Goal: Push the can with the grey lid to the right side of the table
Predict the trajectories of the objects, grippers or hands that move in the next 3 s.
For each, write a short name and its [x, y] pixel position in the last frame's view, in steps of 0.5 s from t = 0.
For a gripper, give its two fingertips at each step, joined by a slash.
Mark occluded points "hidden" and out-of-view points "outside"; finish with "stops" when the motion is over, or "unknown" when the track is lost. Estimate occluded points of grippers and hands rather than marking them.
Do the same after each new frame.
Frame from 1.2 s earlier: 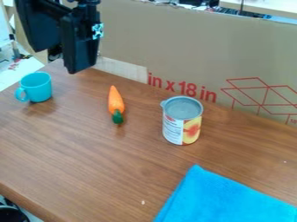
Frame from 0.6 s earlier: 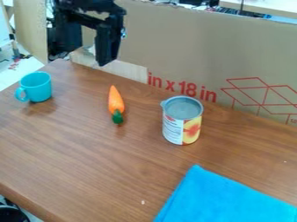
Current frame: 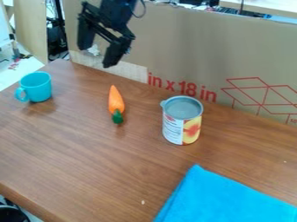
can with grey lid: [182, 120] [182, 120] [188, 122] [230, 132] [249, 137] [257, 139] [265, 141]
black robot gripper: [107, 67]/[84, 49] [147, 74]/[127, 60] [150, 105]/[133, 89] [189, 132]/[171, 116] [151, 112]/[131, 98] [88, 83]/[66, 69] [24, 53]/[0, 41]

